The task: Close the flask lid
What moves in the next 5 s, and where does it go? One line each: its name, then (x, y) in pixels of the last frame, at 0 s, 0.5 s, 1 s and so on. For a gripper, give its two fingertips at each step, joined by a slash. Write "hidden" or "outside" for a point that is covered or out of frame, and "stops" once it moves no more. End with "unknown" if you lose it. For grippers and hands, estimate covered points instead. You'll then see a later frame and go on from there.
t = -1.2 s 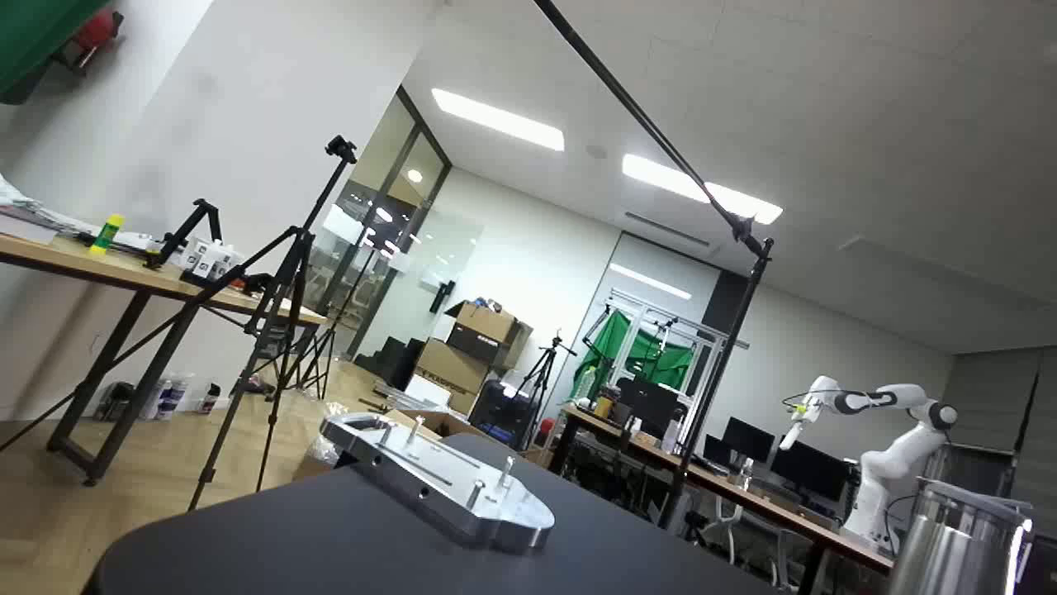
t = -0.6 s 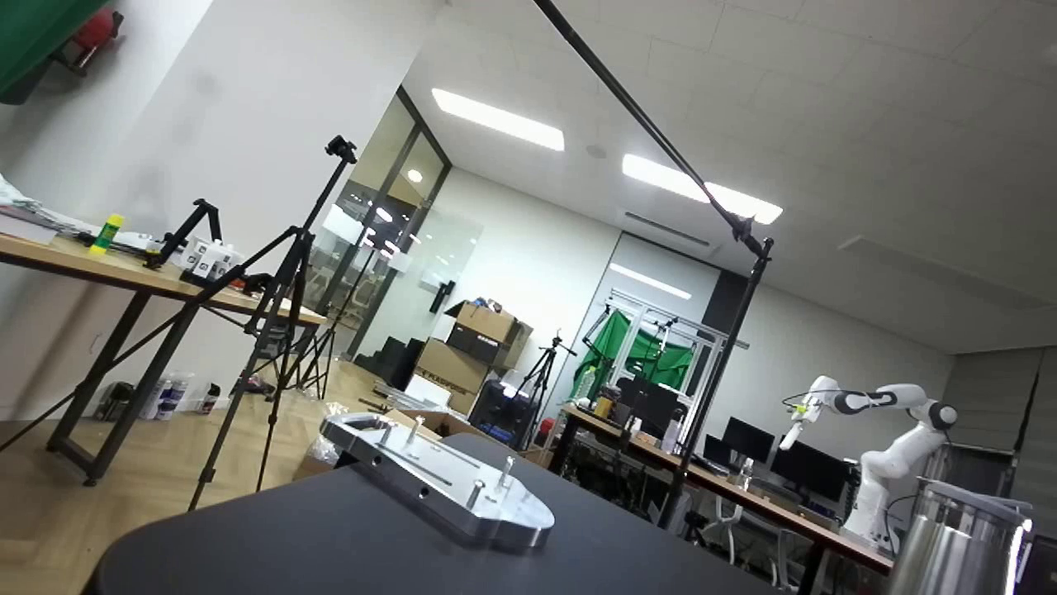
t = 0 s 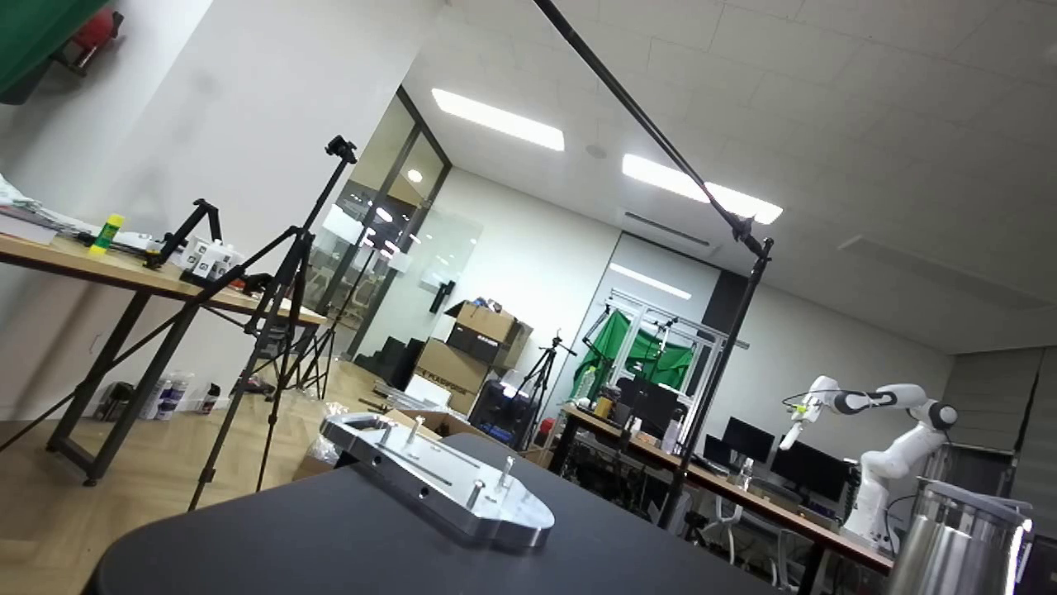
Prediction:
gripper: outside outside outside outside outside outside (1018, 466)/(1018, 466) (1017, 496)/(1017, 496) (1018, 510)/(1017, 510) (1021, 517)/(1020, 516) (1013, 513)/(1012, 513)

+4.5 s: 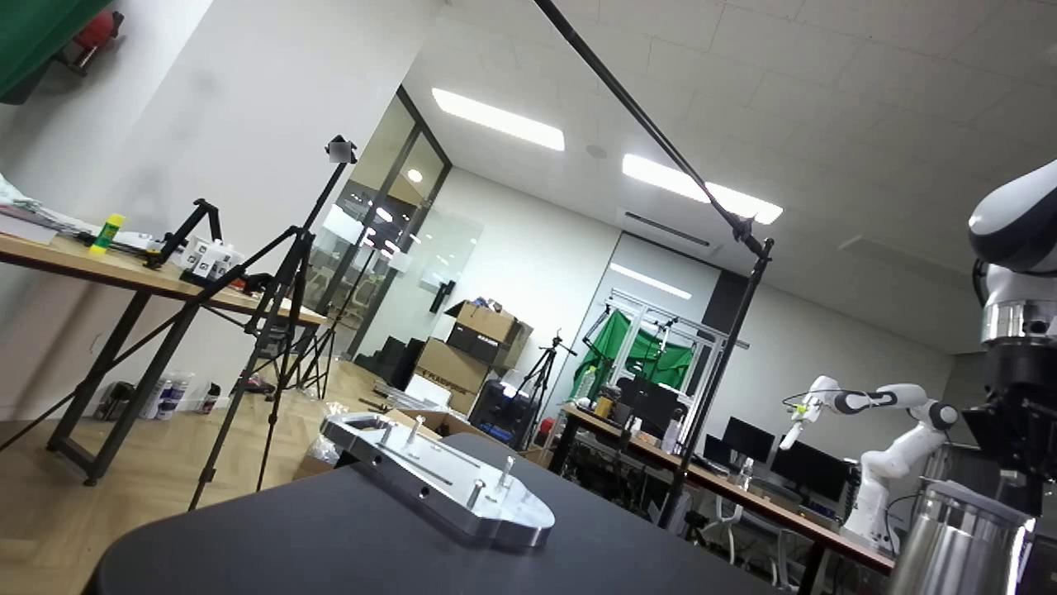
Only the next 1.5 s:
gripper: (1021, 517)/(1020, 516) (1012, 513)/(1011, 512) (1002, 467)/(1000, 467) (1047, 454)/(1011, 439)

